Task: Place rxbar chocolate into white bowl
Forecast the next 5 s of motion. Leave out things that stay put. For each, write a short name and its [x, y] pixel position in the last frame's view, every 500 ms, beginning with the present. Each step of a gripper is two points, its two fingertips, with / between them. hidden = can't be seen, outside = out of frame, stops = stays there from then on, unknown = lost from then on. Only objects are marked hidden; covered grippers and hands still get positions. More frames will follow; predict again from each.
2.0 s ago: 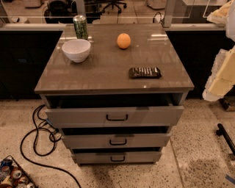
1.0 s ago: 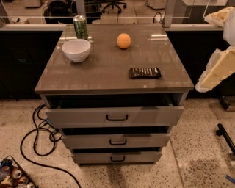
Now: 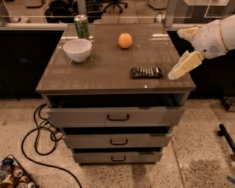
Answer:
black rxbar chocolate bar: [145, 73] [145, 73] [145, 73] [145, 73] [145, 73] [145, 73] [145, 73] [145, 73] [145, 73] [144, 59] [138, 30]
robot gripper: [170, 77]/[178, 33] [158, 77]/[163, 39] [151, 81]/[156, 46] [148, 84]/[151, 51] [148, 85]/[152, 56] [148, 83]/[150, 62] [145, 77]/[148, 64] [145, 76]/[146, 67] [145, 76]/[146, 67] [144, 63]/[145, 53] [138, 33]/[141, 24]

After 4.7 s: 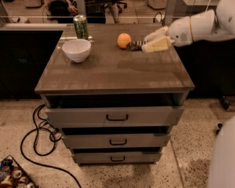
black rxbar chocolate bar: [142, 45] [136, 22] [123, 15] [109, 18] [100, 22] [95, 30] [90, 38] [86, 45] [84, 48] [84, 50] [88, 54]
white bowl: [76, 50] [76, 50] [76, 50] [76, 50] [76, 50] [76, 50] [76, 50] [77, 50] [78, 49] [79, 48] [80, 47]
robot gripper: [142, 49]/[145, 39] [136, 26]/[139, 16] [122, 19]/[126, 10] [109, 20]/[113, 13] [100, 25]/[104, 18] [94, 31]/[98, 25] [90, 39]/[94, 33] [86, 47]/[90, 41] [84, 51]/[87, 44] [83, 52]/[87, 45] [83, 54]/[87, 43]

